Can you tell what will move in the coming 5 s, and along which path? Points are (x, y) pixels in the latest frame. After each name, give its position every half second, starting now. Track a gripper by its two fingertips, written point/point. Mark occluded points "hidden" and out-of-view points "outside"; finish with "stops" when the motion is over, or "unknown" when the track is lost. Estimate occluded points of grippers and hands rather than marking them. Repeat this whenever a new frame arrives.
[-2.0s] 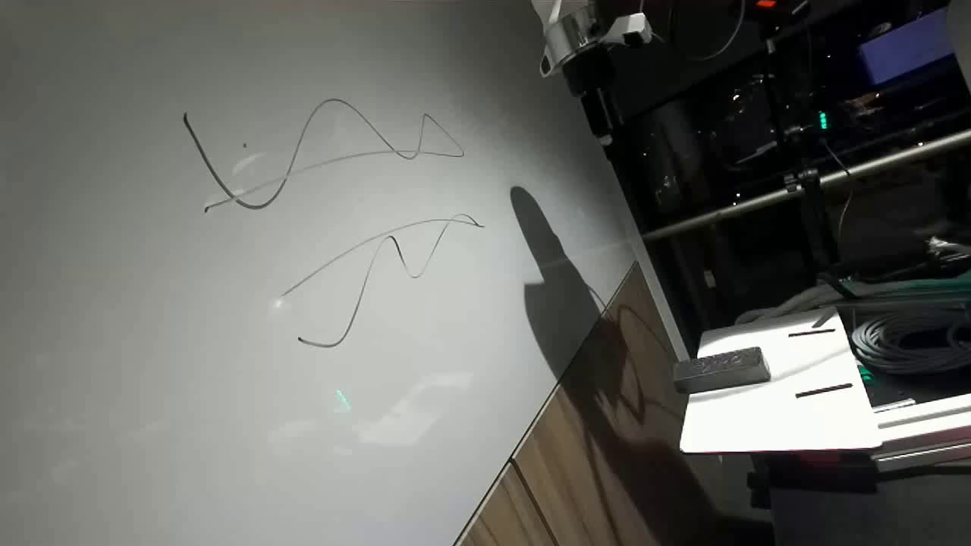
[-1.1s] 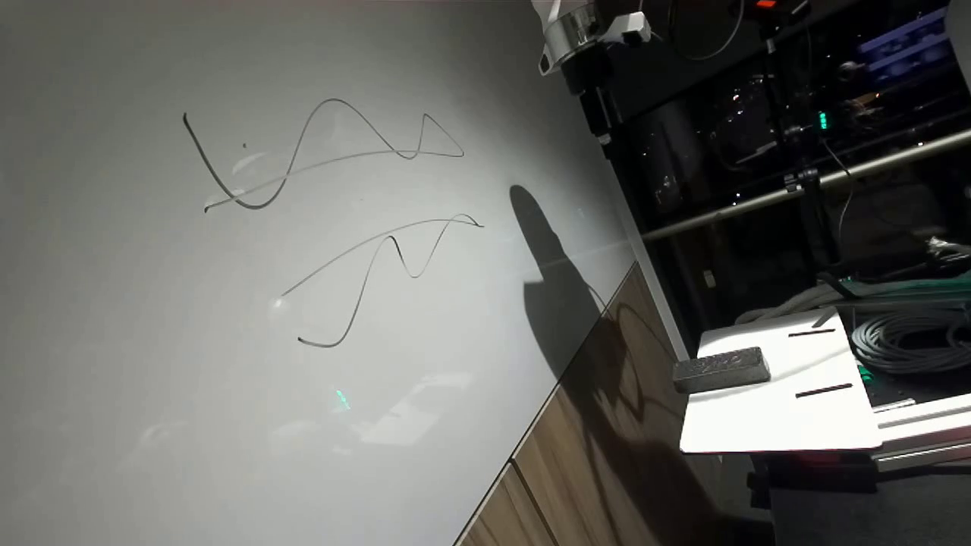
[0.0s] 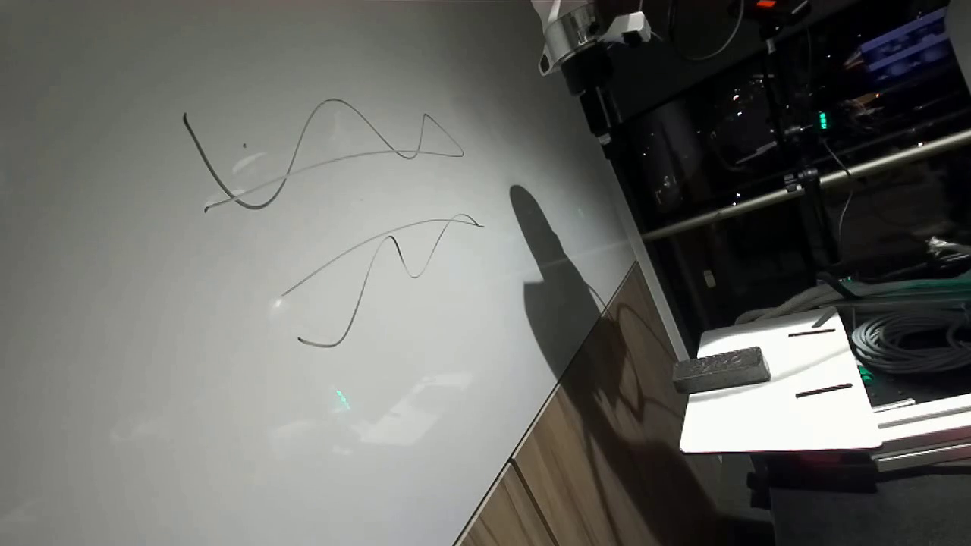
gripper: (619, 151)/(613, 158) (623, 161)/(619, 168) (636, 202)/(637, 215) (678, 236)/(671, 260) (690, 250)/(684, 276) (688, 247)/(682, 274) (698, 260)/(690, 288) (700, 293)/(691, 323) (725, 328)/(719, 365) (743, 341)/(743, 383) (740, 331)/(737, 371)

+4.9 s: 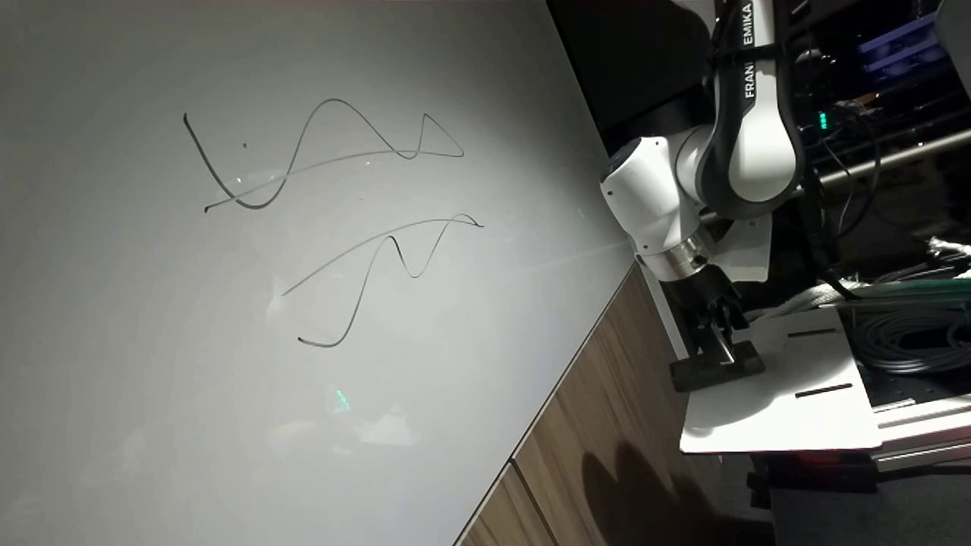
gripper: (740, 329)/(737, 370) (741, 343)/(741, 381) (735, 348)/(748, 383) (718, 336)/(733, 367) (722, 332)/(741, 360) (728, 336)/(749, 363) (731, 337)/(754, 365) (727, 337)/(749, 366) (720, 339)/(742, 369) (729, 351)/(742, 369) (722, 356)/(735, 374)

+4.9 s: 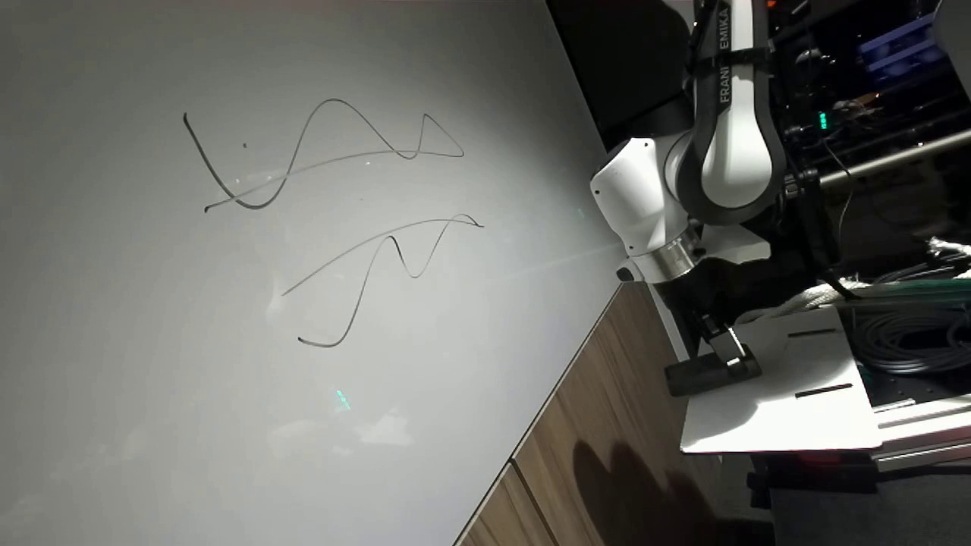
black whiteboard eraser: (713, 370) (666, 357) (607, 299) (548, 248) (486, 217) (416, 221) (346, 225) (273, 183) (247, 161) (228, 156) (209, 159)
gripper: (725, 355)/(738, 373) (681, 344)/(693, 363) (625, 291)/(636, 310) (574, 234)/(580, 251) (525, 212)/(529, 231) (467, 233)/(471, 256) (382, 225)/(381, 249) (310, 188)/(300, 209) (292, 173)/(279, 195) (270, 166)/(254, 188) (267, 167)/(250, 191)

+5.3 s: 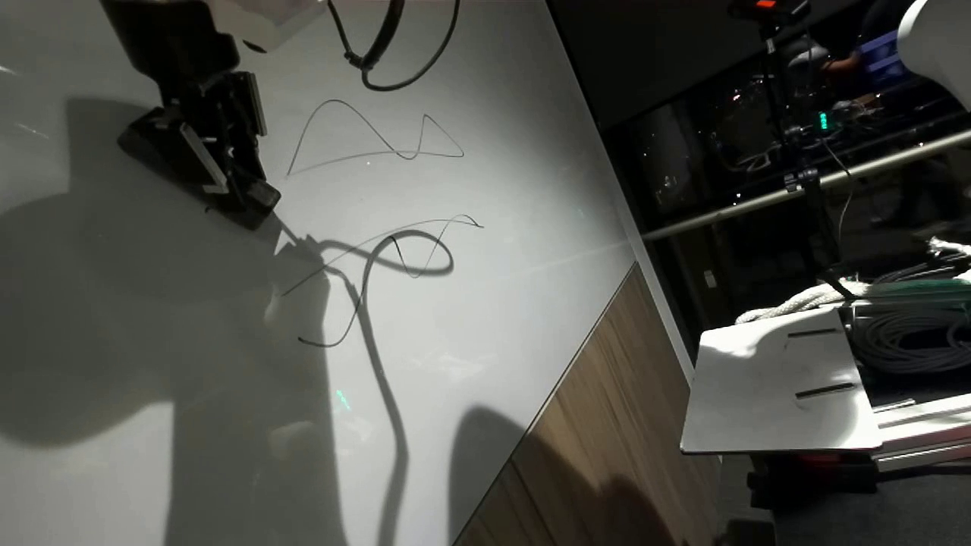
black whiteboard eraser: (199, 167) (166, 215) (203, 198) (293, 147) (378, 101) (439, 89) (466, 106) (445, 118) (419, 132) (367, 160) (340, 227)
gripper: (254, 182)/(235, 207) (229, 225)/(208, 256) (257, 210)/(238, 238) (334, 157)/(320, 179) (407, 109)/(395, 128) (466, 89)/(455, 103) (493, 125)/(483, 138) (486, 142)/(476, 155) (440, 142)/(430, 155) (389, 170)/(377, 186) (374, 229)/(362, 249)

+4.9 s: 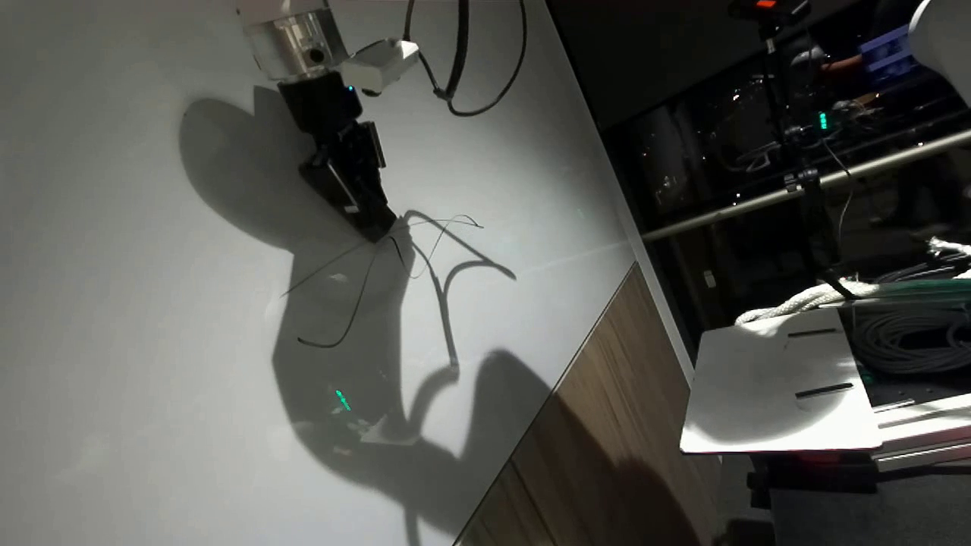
black whiteboard eraser: (347, 197) (321, 302) (317, 305) (335, 282) (397, 240) (458, 212) (476, 230) (486, 229) (466, 236) (420, 254) (406, 253)
gripper: (379, 202)/(367, 221) (358, 304)/(348, 333) (354, 307)/(343, 336) (369, 283)/(359, 310) (424, 243)/(417, 264) (478, 213)/(472, 231) (494, 223)/(485, 241) (505, 233)/(497, 252) (489, 232)/(482, 252) (443, 255)/(436, 279) (420, 257)/(415, 283)

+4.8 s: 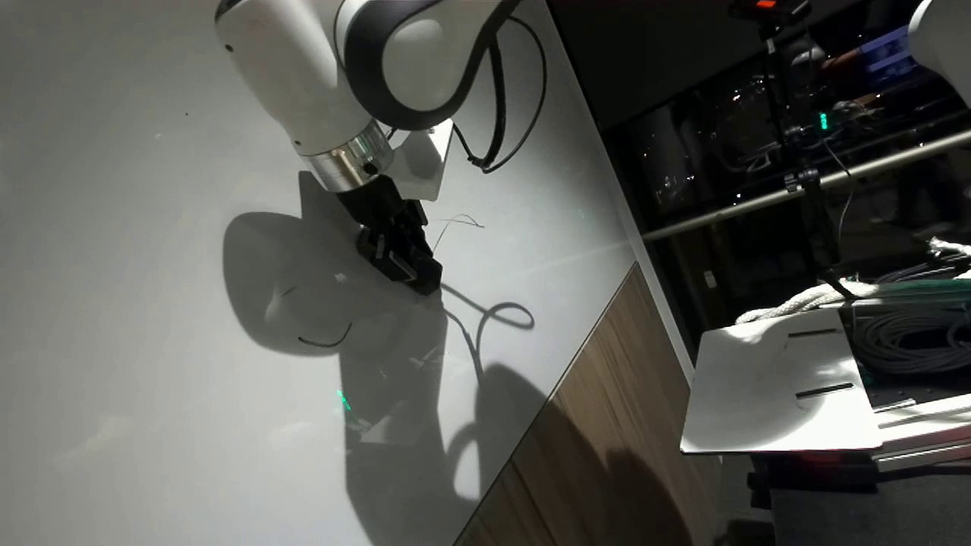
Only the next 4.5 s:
black whiteboard eraser: (399, 259) (416, 242) (475, 187) (483, 204) (466, 207) (439, 225) (395, 273) (352, 320) (323, 329) (295, 335)
gripper: (425, 257)/(420, 282) (436, 241)/(432, 266) (494, 185)/(489, 205) (502, 204)/(497, 222) (488, 209)/(482, 226) (459, 227)/(454, 246) (419, 279)/(414, 303) (386, 318)/(381, 346) (334, 359)/(324, 396) (332, 343)/(322, 379)

